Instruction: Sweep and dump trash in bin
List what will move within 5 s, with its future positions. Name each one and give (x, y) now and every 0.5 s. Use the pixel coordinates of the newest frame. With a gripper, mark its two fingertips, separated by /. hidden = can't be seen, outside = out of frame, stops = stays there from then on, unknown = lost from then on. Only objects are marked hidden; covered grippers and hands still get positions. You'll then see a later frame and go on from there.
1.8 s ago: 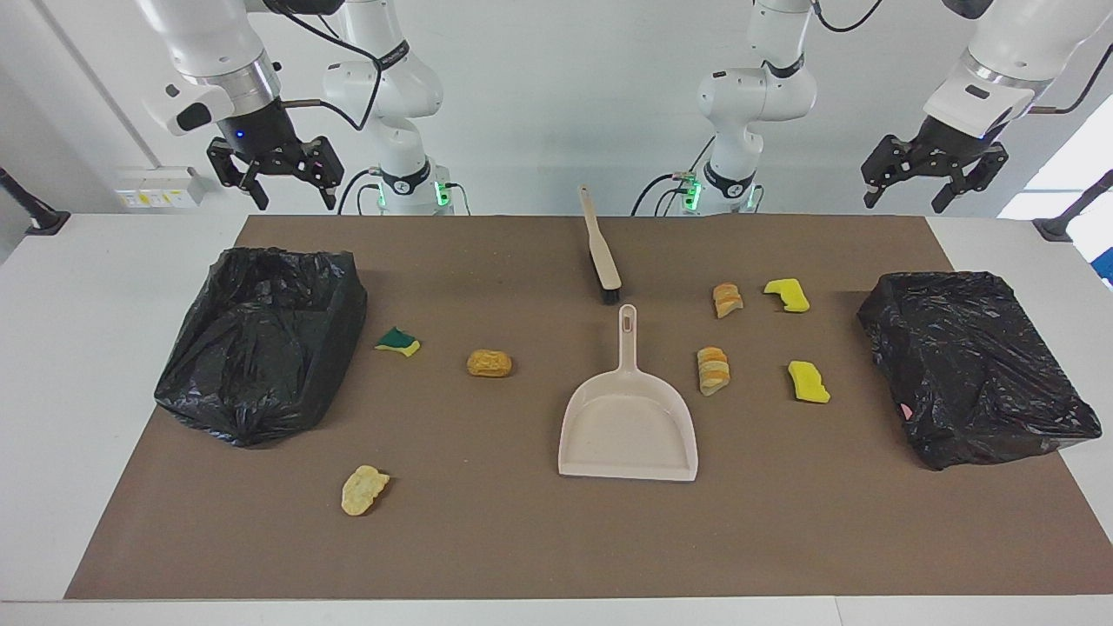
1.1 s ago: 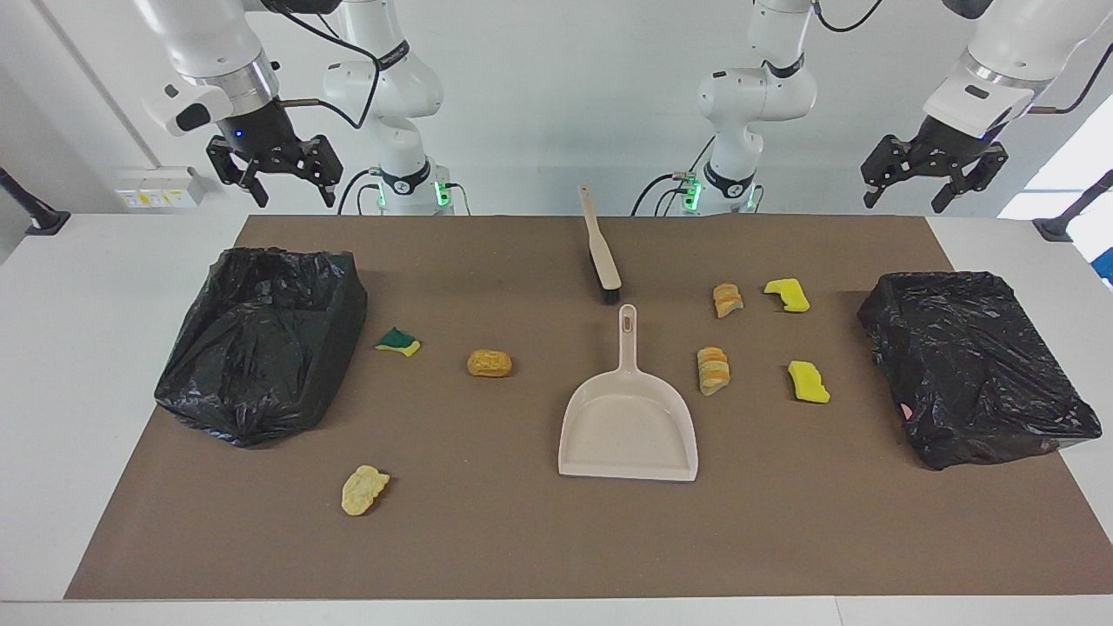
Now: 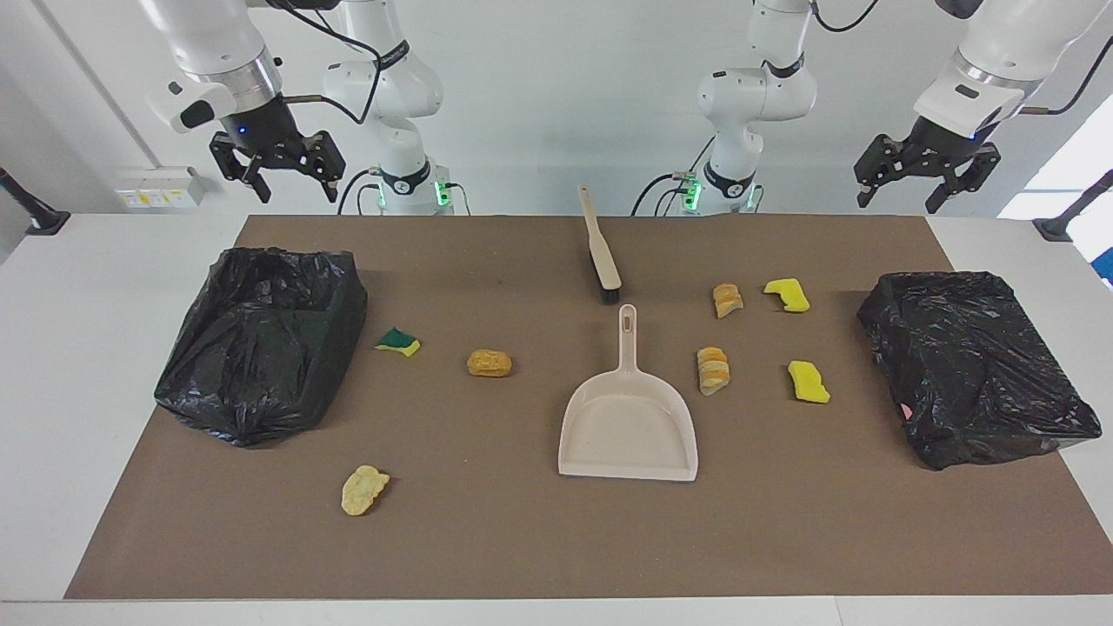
robot's left gripper: (866, 203)/(930, 208) (844, 203)/(907, 210) (792, 199)/(853, 205) (711, 199)/(767, 204) (647, 203)/(697, 207) (615, 201)/(662, 207) (583, 212)/(625, 216) (576, 223)/(616, 225) (563, 212)/(602, 214) (568, 215)/(604, 215) (576, 215)/(595, 214)
robot's right gripper: (269, 199)/(331, 199) (270, 199)/(332, 199) (270, 199)/(332, 199) (272, 199)/(333, 200) (271, 200)/(332, 200) (272, 199)/(332, 199) (272, 199)/(333, 199) (272, 199)/(333, 199) (273, 201)/(333, 201) (299, 243)/(358, 238) (382, 304)/(438, 296)

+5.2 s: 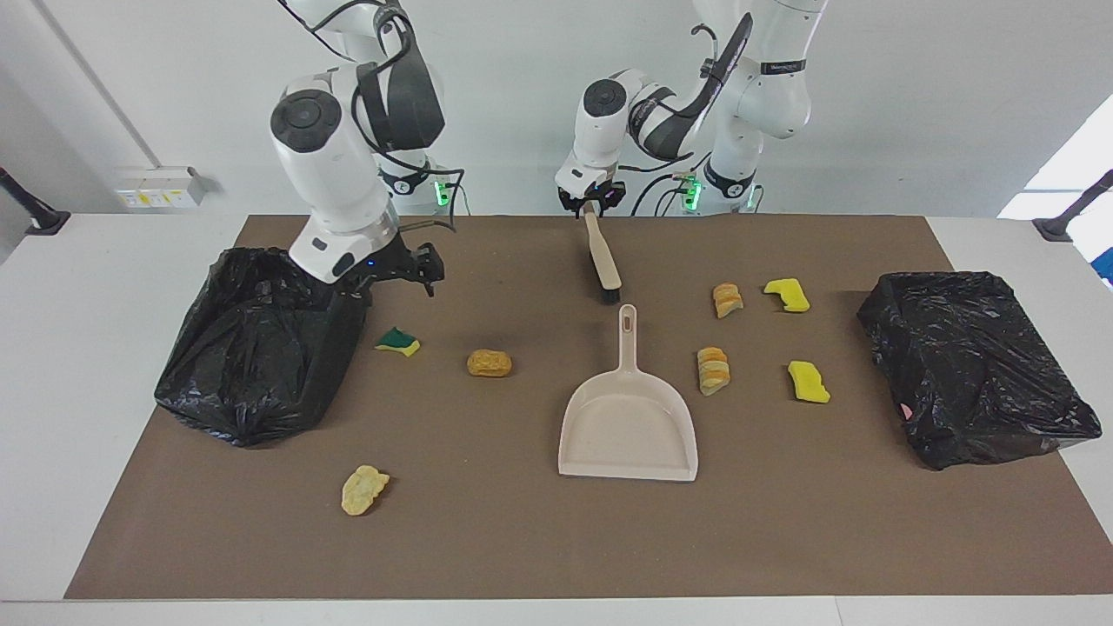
beige hand brush: (600, 250) (595, 250) (667, 244) (740, 255) (769, 249) (782, 250) (768, 260) (737, 274) (725, 284) (751, 296) (823, 332)
beige dustpan: (628, 417) (628, 417) (628, 417) (628, 417) (628, 417) (628, 417) (628, 417) (627, 418) (611, 435) (622, 435) (611, 431)
yellow sponge piece: (788, 294) (788, 294) (788, 294) (788, 294) (788, 294) (788, 295) (781, 301) (762, 319) (746, 332) stops
robot's left gripper: (578, 214)/(589, 214) (595, 203)/(606, 202) (635, 201)/(646, 197) (696, 217)/(706, 210) (727, 209)/(736, 201) (734, 217)/(742, 209) (710, 243)/(718, 235) (688, 257)/(696, 250) (681, 259)/(690, 252) (712, 263)/(722, 258) (789, 291)/(802, 287)
robot's right gripper: (408, 310)/(463, 305) (455, 323)/(509, 322) (490, 339)/(543, 338) (526, 333)/(578, 335) (566, 333)/(616, 333) (583, 342)/(632, 340) (602, 337)/(643, 333) (612, 341)/(629, 339) (589, 354)/(606, 354) (583, 358)/(598, 354) (553, 364)/(566, 356)

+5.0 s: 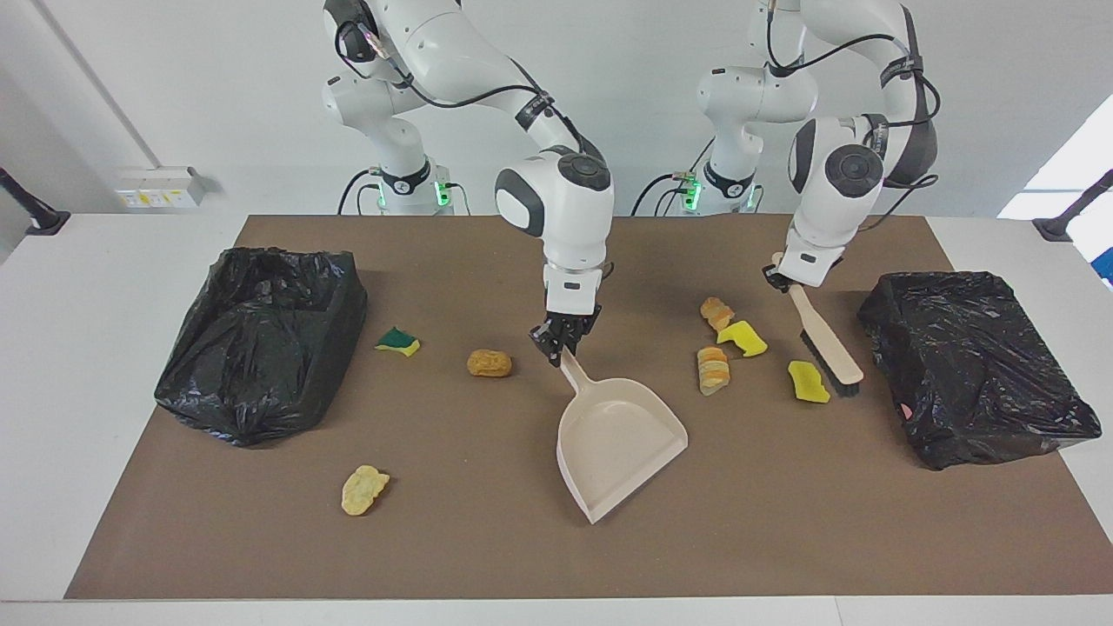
beige hand brush: (821, 330) (835, 345) (792, 336) (741, 326) (690, 318) (648, 307) (645, 295) (682, 277) (715, 267) (715, 271) (668, 285)
beige dustpan: (612, 435) (591, 395) (572, 369) (572, 357) (574, 349) (584, 346) stops
yellow sponge piece: (743, 337) (743, 337) (737, 336) (701, 326) (660, 319) (626, 309) (620, 310) (622, 312) (623, 313) (623, 313) (613, 311)
yellow sponge piece: (807, 381) (803, 380) (774, 373) (721, 364) (670, 356) (625, 347) (610, 348) stops
small croissant piece: (717, 313) (717, 313) (716, 312) (709, 309) (703, 306) (701, 306) (701, 306) (701, 306) (701, 306) (693, 309) (661, 317)
striped bread piece: (711, 369) (711, 369) (707, 368) (676, 361) (642, 352) (600, 336) (586, 332) stops
robot's left gripper: (783, 290)/(796, 286) (814, 296)/(827, 295) (776, 288)/(790, 288) (718, 276)/(730, 276) (677, 276)/(689, 277) (631, 260)/(644, 262) (624, 253)/(636, 254) (658, 225)/(670, 223) (688, 217)/(698, 211) (681, 232)/(691, 226) (636, 258)/(646, 254)
robot's right gripper: (555, 365)/(569, 357) (516, 350)/(525, 337) (498, 357)/(499, 342) (499, 358)/(497, 343) (501, 350)/(499, 336) (512, 350)/(510, 337) stops

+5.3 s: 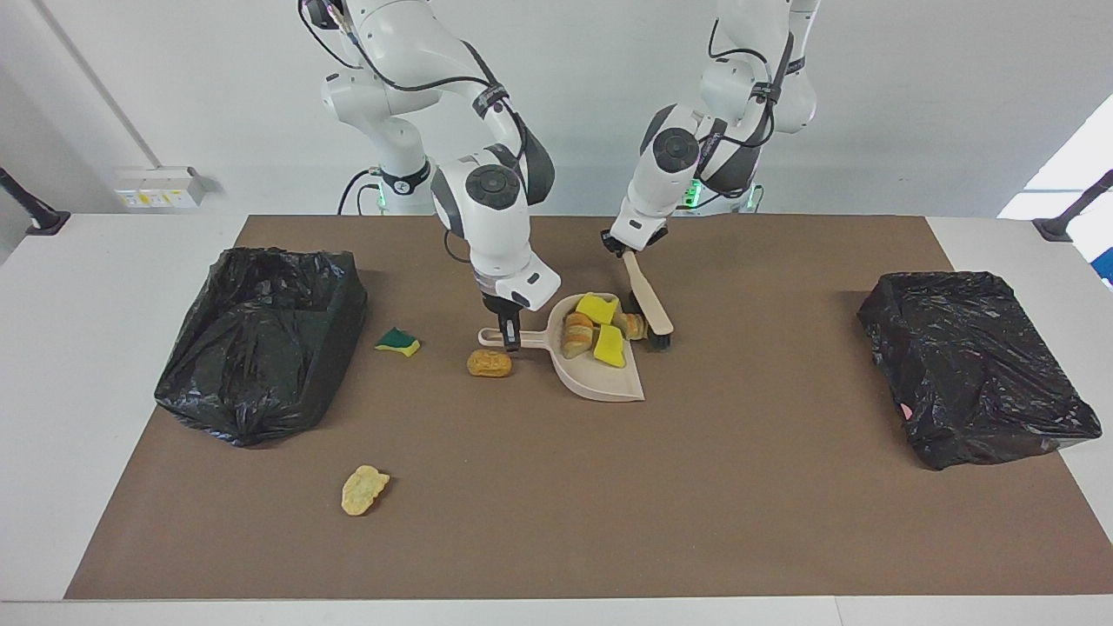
beige hand brush: (642, 289) (614, 285) (618, 276) (626, 255) (605, 226) (599, 228) (596, 235) stops
beige dustpan: (586, 346) (586, 346) (586, 346) (571, 353) (529, 346) (447, 337) (358, 329) (287, 319) (235, 308) (208, 300) (203, 296)
yellow sponge piece: (596, 308) (569, 318) (567, 318) (556, 323) (516, 313) (437, 301) (351, 292) (279, 281) (234, 270) (219, 268) (234, 281)
yellow sponge piece: (609, 346) (602, 349) (601, 350) (589, 356) (549, 350) (468, 341) (381, 333) (305, 324) (261, 314) (248, 313) (260, 325)
small croissant piece: (631, 325) (595, 323) (595, 322) (589, 328) (555, 320) (481, 311) (399, 304) (328, 296) (281, 287) (266, 285) (293, 286)
striped bread piece: (577, 334) (570, 358) (570, 358) (555, 363) (511, 356) (428, 347) (339, 340) (264, 330) (220, 317) (209, 315) (225, 334)
robot's left gripper: (617, 256)/(629, 253) (591, 251)/(603, 250) (596, 238)/(607, 237) (604, 215)/(616, 214) (588, 191)/(600, 190) (586, 195)/(597, 194) (580, 204)/(591, 203) (577, 202)/(588, 202) (571, 204)/(596, 204) (583, 238)/(626, 239) (663, 245)/(715, 249)
robot's right gripper: (511, 350)/(509, 336) (511, 350)/(509, 336) (510, 350)/(509, 337) (494, 352)/(494, 338) (444, 335)/(446, 319) (352, 321)/(358, 305) (257, 310)/(265, 293) (177, 293)/(187, 277) (125, 268)/(136, 252) (97, 246)/(110, 231) (111, 237)/(125, 223)

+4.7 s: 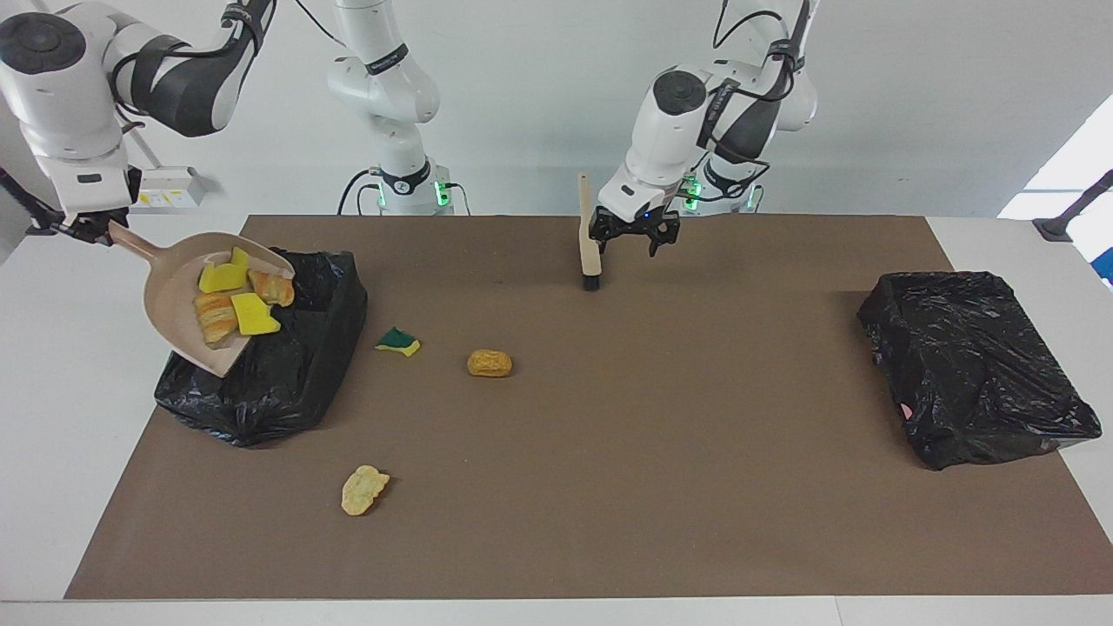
beige dustpan: (207, 297) (201, 295) (195, 279) (216, 251) (286, 268) (356, 303) (410, 352) (486, 380) (564, 407) (606, 428) (609, 429)
yellow sponge piece: (224, 271) (239, 286) (259, 299) stops
yellow sponge piece: (254, 315) (263, 331) (266, 336) (263, 330) stops
small croissant piece: (271, 287) (305, 286) (315, 285) (315, 285) hidden hidden (315, 285) stops
striped bread piece: (216, 318) (231, 343) (236, 349) (225, 351) stops
robot's left gripper: (604, 251)/(650, 254) (691, 234)/(746, 238) (798, 186)/(858, 193) (817, 187)/(879, 195) (821, 185)/(884, 195) (819, 184)/(882, 194) (818, 184)/(881, 194) (820, 184)/(883, 194) (820, 184)/(883, 194) (828, 183)/(891, 193) (830, 184)/(892, 192)
robot's right gripper: (105, 240)/(119, 226) (107, 235)/(121, 221) (89, 217)/(104, 204) (98, 174)/(113, 160) (186, 196)/(202, 184) (286, 219)/(304, 210) (375, 260)/(395, 255) (483, 296)/(502, 294) (552, 322)/(570, 321) (599, 350)/(615, 350) (587, 338)/(634, 340)

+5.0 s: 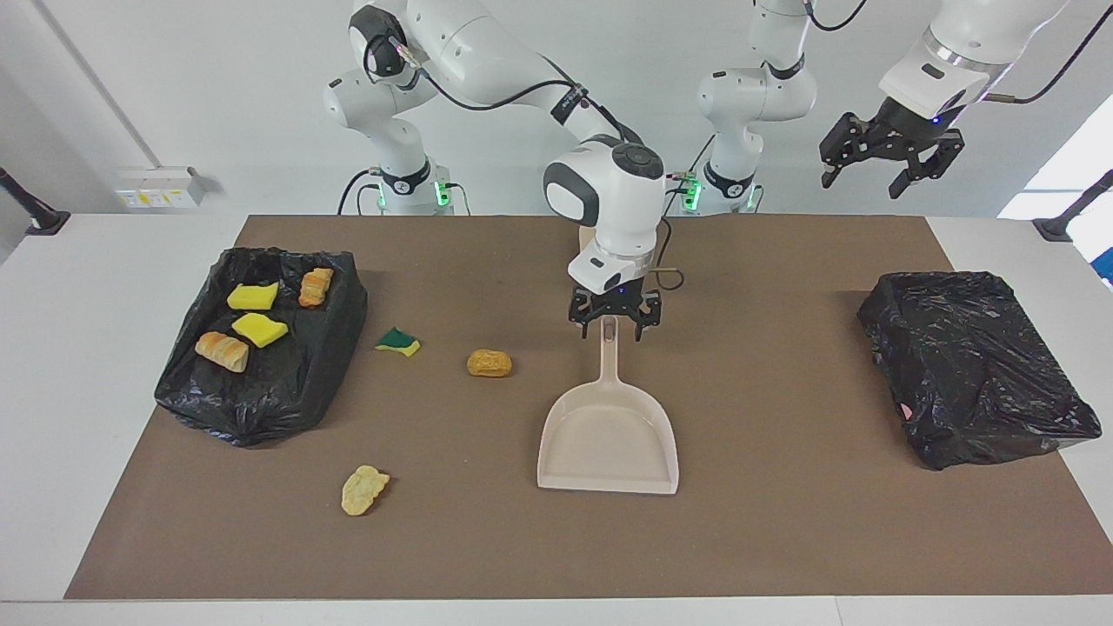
beige hand brush: (590, 238) (590, 238) (590, 238) (590, 238) (590, 238) (590, 238) (587, 238) (575, 238) (541, 232) (495, 238) (433, 265)
beige dustpan: (609, 429) (609, 429) (609, 429) (609, 429) (609, 429) (609, 429) (609, 429) (609, 429) (593, 433) (594, 405) (624, 360)
robot's left gripper: (830, 183)/(892, 192) (826, 182)/(888, 191) (796, 201)/(861, 213) (664, 261)/(721, 275) (590, 310)/(641, 321) (582, 332)/(629, 341) (582, 345)/(627, 354) (591, 353)/(623, 359) (605, 359)/(622, 364) (628, 337)/(643, 345) (680, 301)/(692, 313)
robot's right gripper: (585, 336)/(634, 339) (565, 295)/(616, 299) (549, 240)/(598, 243) (556, 216)/(601, 218) (567, 208)/(608, 211) (566, 206)/(605, 209) (575, 211)/(596, 213) (578, 212)/(589, 213) (542, 201)/(553, 203) (499, 197)/(511, 199) (441, 224)/(453, 227)

